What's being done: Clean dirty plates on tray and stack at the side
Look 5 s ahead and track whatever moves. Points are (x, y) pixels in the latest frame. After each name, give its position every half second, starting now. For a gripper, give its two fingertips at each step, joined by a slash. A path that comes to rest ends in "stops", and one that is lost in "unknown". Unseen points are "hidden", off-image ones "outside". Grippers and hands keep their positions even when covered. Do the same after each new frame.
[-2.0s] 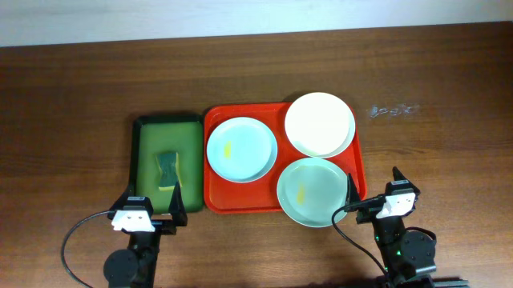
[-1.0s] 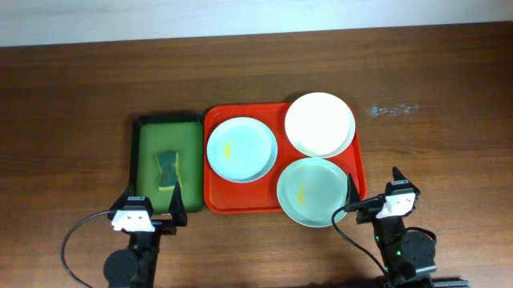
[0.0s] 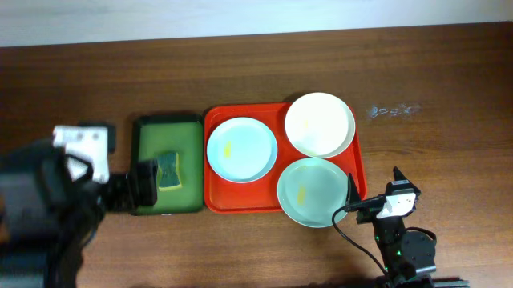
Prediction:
green and yellow sponge: (168, 170) (169, 171) (169, 172) (169, 173) (167, 160) (166, 154) (166, 154) (166, 154) (166, 154) (168, 154) (185, 148)
robot's left gripper: (99, 163)/(154, 163) (158, 160)/(172, 157) (164, 173)/(173, 170) (169, 174)/(169, 174) (161, 153)/(161, 153) (162, 155)/(162, 155) (162, 155)/(162, 155) (162, 155)/(162, 155) (162, 155)/(162, 155) (162, 155)/(162, 155) (175, 144)/(175, 144)
robot's right gripper: (351, 174)/(392, 169) (351, 174)/(392, 169) (351, 174)/(392, 169) (351, 174)/(392, 169) (352, 174)/(394, 169) (373, 141)/(421, 137) (329, 132)/(345, 134) (294, 135)/(319, 135) (277, 143)/(292, 142) (273, 148)/(278, 148) (280, 156)/(289, 157)

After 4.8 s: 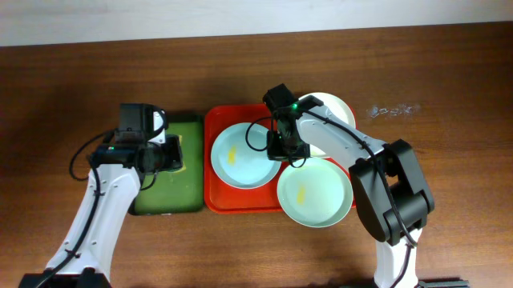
green and yellow sponge: (174, 154) (202, 139) (219, 127) (226, 136) (233, 144) (241, 152) (244, 155) (242, 148) (243, 144) (237, 148) (233, 152)
robot's left gripper: (170, 154)/(170, 154) (210, 133)/(210, 133) (222, 130)/(222, 130) (224, 138)/(224, 138) (237, 149)/(237, 149) (230, 153)/(230, 153) (246, 142)/(246, 142) (251, 154)/(251, 154) (241, 144)/(241, 144) (238, 145)/(238, 145) (242, 149)/(242, 149)

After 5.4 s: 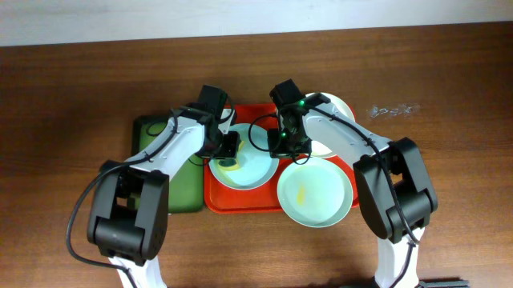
green and yellow sponge: (230, 154) (234, 159) (222, 158) (189, 161) (173, 174) stops
light blue plate: (244, 157) (245, 158) (244, 158) (244, 158) (244, 158) (244, 158) (244, 159) (244, 151) (230, 114) (199, 94) (167, 74)
robot's left gripper: (231, 153)/(231, 153) (253, 161)/(253, 161) (254, 167)/(254, 167) (173, 151)/(173, 151) (163, 175)/(179, 173) (115, 146)/(159, 132) stops
robot's right gripper: (278, 156)/(278, 156) (278, 156)/(278, 156) (278, 156)/(278, 156) (278, 157)/(278, 157) (277, 157)/(280, 157) (273, 156)/(282, 155) (273, 154)/(280, 154) (278, 150)/(278, 150) (258, 117)/(258, 117) (213, 79)/(213, 79) (192, 66)/(192, 66)

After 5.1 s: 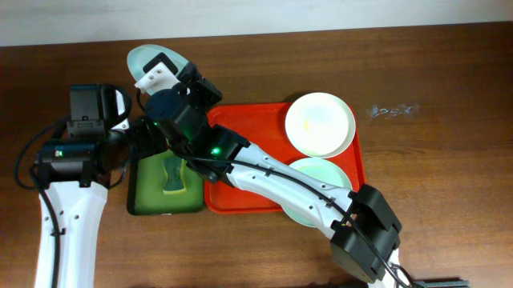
light blue plate: (161, 70) (234, 68) (351, 90) (399, 122) (398, 134) stops
pale green plate: (314, 192) (314, 192) (314, 192) (314, 192) (314, 192) (314, 192) (314, 192) (314, 192) (314, 192) (301, 187) (279, 179)
robot's right gripper: (192, 65)/(192, 65) (245, 88)/(245, 88) (415, 99)/(415, 99) (434, 147)/(434, 147) (420, 150)/(443, 167) (360, 181)/(390, 189) (343, 201)/(358, 205) (337, 200)/(352, 203) (337, 208)/(352, 211) (337, 208)/(352, 212) (347, 203)/(347, 203)

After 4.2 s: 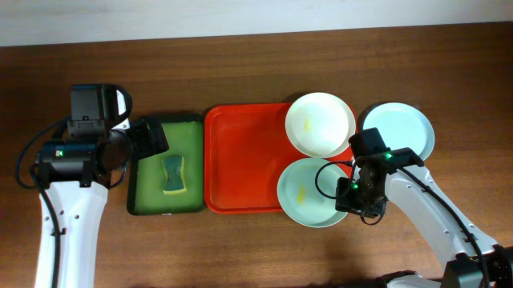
pale green plate: (314, 192) (292, 184) (271, 175) (255, 168) stops
robot's left gripper: (116, 146)/(160, 132) (116, 146)/(160, 132) (116, 146)/(160, 133) (116, 146)/(160, 132) (116, 146)/(160, 132) (116, 146)/(160, 132) (116, 146)/(160, 132) (116, 146)/(160, 132) (136, 161)/(160, 153) (166, 176)/(181, 174) (177, 175)/(177, 175)
robot's right gripper: (337, 208)/(352, 211) (335, 208)/(351, 212) (324, 193)/(324, 193) (293, 177)/(294, 177) (287, 160)/(318, 162) (289, 170)/(320, 170) (290, 172)/(322, 172) (291, 172)/(322, 172) (290, 171)/(321, 172) (290, 173)/(321, 174) (283, 165)/(294, 166)

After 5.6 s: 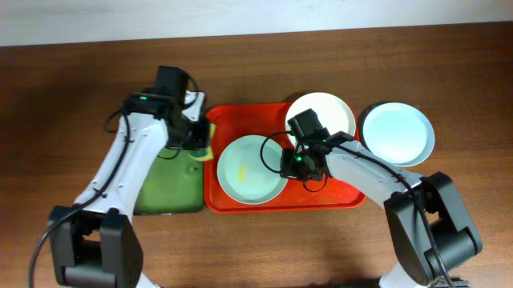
green and yellow sponge: (203, 142) (213, 149) (224, 156) (232, 162) (229, 163) (224, 157) (234, 165) (237, 172) (239, 157) (229, 163) (179, 172)
robot's left gripper: (202, 141)/(202, 141) (236, 143)/(236, 143) (242, 154)/(242, 154) (234, 159)/(234, 159) (238, 165)/(238, 165) (227, 157)/(227, 157) (242, 166)/(242, 166) (239, 171)/(239, 171) (237, 154)/(237, 154) (221, 144)/(221, 144) (180, 176)/(180, 176)

